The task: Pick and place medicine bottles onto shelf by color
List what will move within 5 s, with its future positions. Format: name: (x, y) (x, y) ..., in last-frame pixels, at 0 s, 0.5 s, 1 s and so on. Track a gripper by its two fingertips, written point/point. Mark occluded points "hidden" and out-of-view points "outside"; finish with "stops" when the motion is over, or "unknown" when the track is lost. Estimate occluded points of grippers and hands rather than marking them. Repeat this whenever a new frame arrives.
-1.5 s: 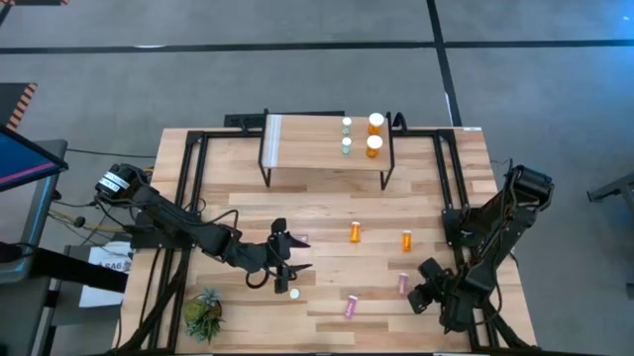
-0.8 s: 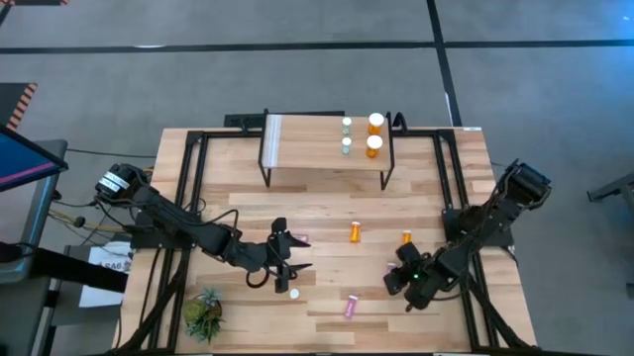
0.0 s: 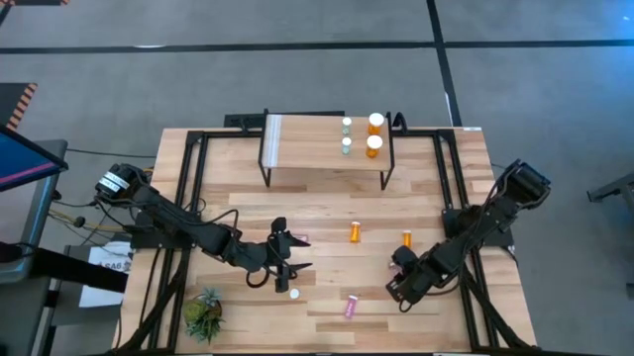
pink medicine bottle with white cap: (394, 269) (384, 269) (374, 268) (365, 268) (349, 262) (333, 256) (320, 253) (317, 252) (313, 251) stops
robot's left gripper: (311, 246)/(312, 263) (311, 246)/(312, 263) (310, 247)/(311, 264) (314, 265)/(311, 284) (314, 264)/(311, 284) (309, 256)/(307, 275) (312, 247)/(309, 266) stops
robot's right gripper: (398, 283)/(404, 278) (396, 281)/(402, 274) (388, 279)/(393, 273) (366, 278)/(369, 271) (343, 268)/(346, 260) (333, 266)/(335, 257) (318, 261)/(320, 252) (315, 259)/(317, 250) (312, 258)/(314, 249) stops

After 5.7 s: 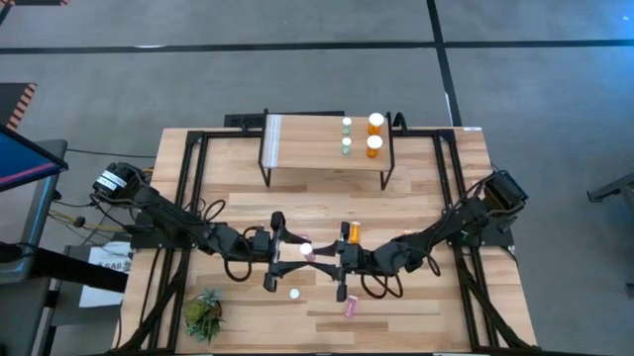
robot's left gripper: (311, 244)/(310, 262) (311, 249)/(310, 263) (311, 251)/(310, 259) (311, 247)/(311, 255) (309, 238)/(310, 245) stops
robot's right gripper: (306, 260)/(307, 251) (306, 259)/(307, 250) (306, 259)/(307, 250) (305, 263)/(307, 247) (319, 259)/(322, 242) (320, 241)/(324, 224) (312, 243)/(315, 226) (304, 246)/(307, 229) (307, 251)/(309, 233) (307, 246)/(309, 234) (308, 245)/(310, 235)

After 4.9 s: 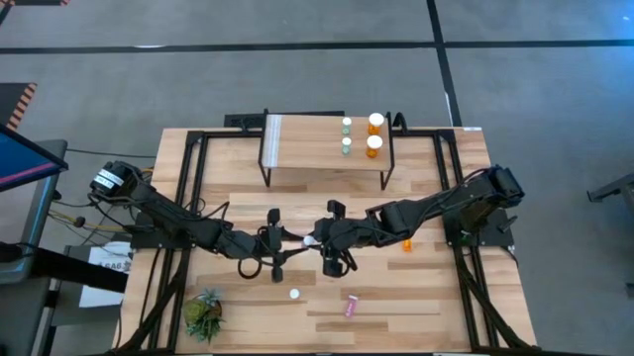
pink medicine bottle with white cap: (308, 242) (309, 241) (316, 206) (324, 161) (332, 117) (329, 119) (329, 122) stops
robot's left gripper: (307, 240)/(308, 248) (306, 235)/(308, 248) (290, 222)/(295, 237) (290, 221)/(294, 237) (292, 207)/(297, 222) (294, 197)/(299, 212) stops
robot's right gripper: (308, 245)/(310, 235) (310, 245)/(311, 235) (309, 220)/(311, 211) (316, 155)/(320, 147) (329, 118)/(334, 113) (325, 121)/(329, 115) (328, 121)/(332, 115) (325, 125)/(329, 119) stops

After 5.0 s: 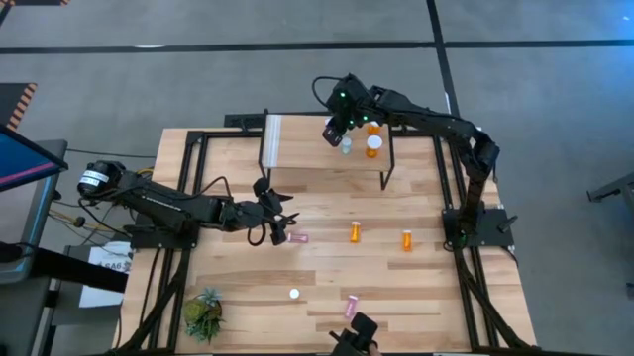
robot's left gripper: (294, 198)/(299, 212) (294, 198)/(299, 212) (296, 204)/(300, 218) (294, 226)/(296, 242) (291, 232)/(293, 248) (290, 232)/(292, 246) (284, 229)/(286, 243) (280, 228)/(281, 243) (282, 232)/(282, 247) (282, 230)/(282, 245) (286, 229)/(286, 244)
robot's right gripper: (326, 127)/(332, 121) (323, 129)/(332, 118) (336, 140)/(343, 128) (340, 237)/(343, 220) (336, 268)/(340, 251) (327, 266)/(330, 250) (327, 272)/(330, 255) (324, 267)/(328, 250) stops

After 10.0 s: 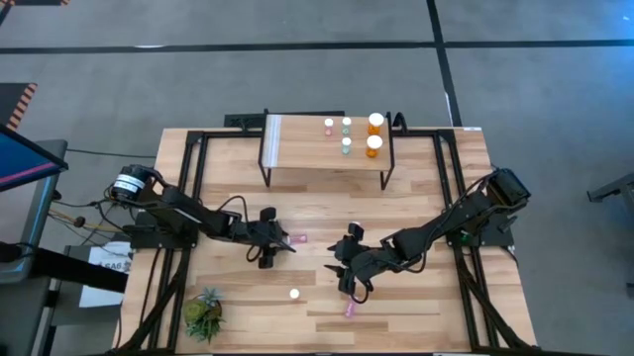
pink medicine bottle with white cap: (297, 238) (297, 238) (297, 238) (298, 238) (299, 241) (299, 246) (299, 251) (299, 254) stops
robot's left gripper: (288, 236)/(288, 247) (290, 235)/(291, 245) (289, 232)/(289, 243) (290, 234)/(290, 241) (292, 240)/(291, 248) (290, 247)/(289, 254) (292, 250)/(291, 259) stops
robot's right gripper: (324, 265)/(328, 249) (324, 265)/(328, 249) (324, 265)/(328, 249) (324, 265)/(328, 249) (320, 265)/(324, 248) (309, 258)/(313, 241) (309, 259)/(312, 242) (309, 262)/(312, 245) (308, 265)/(310, 247) (300, 265)/(303, 247) (300, 265)/(303, 248)

